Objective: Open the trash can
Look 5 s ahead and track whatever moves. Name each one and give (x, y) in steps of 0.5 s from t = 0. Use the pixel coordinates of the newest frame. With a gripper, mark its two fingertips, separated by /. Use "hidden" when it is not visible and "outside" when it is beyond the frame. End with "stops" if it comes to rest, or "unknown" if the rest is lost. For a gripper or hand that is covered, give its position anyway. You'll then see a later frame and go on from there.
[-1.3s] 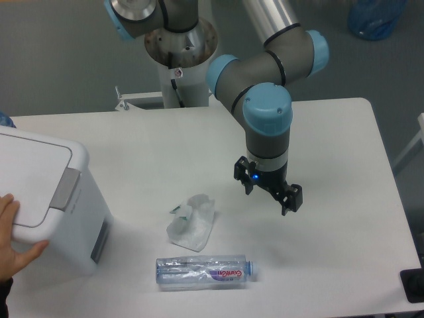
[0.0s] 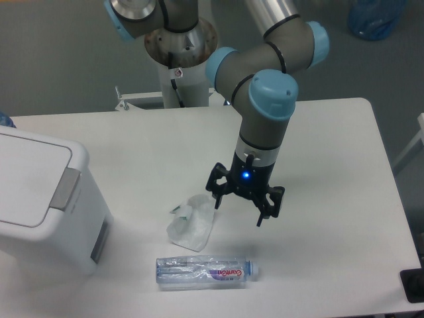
gripper: (258, 223)/(219, 207) (237, 234)/(192, 219) (200, 233)/(149, 216) (152, 211)/(101, 190) (147, 212)/(97, 191) (133, 218)/(85, 196) (130, 217)/(83, 197) (116, 214)/(69, 192) (112, 214)/(64, 192) (114, 215)/(66, 194) (114, 215)/(68, 194)

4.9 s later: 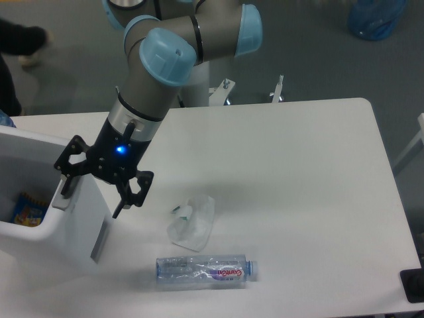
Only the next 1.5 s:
gripper: (114, 215)/(67, 194) (113, 213)/(65, 191) (135, 218)/(85, 196) (215, 244)/(171, 228)

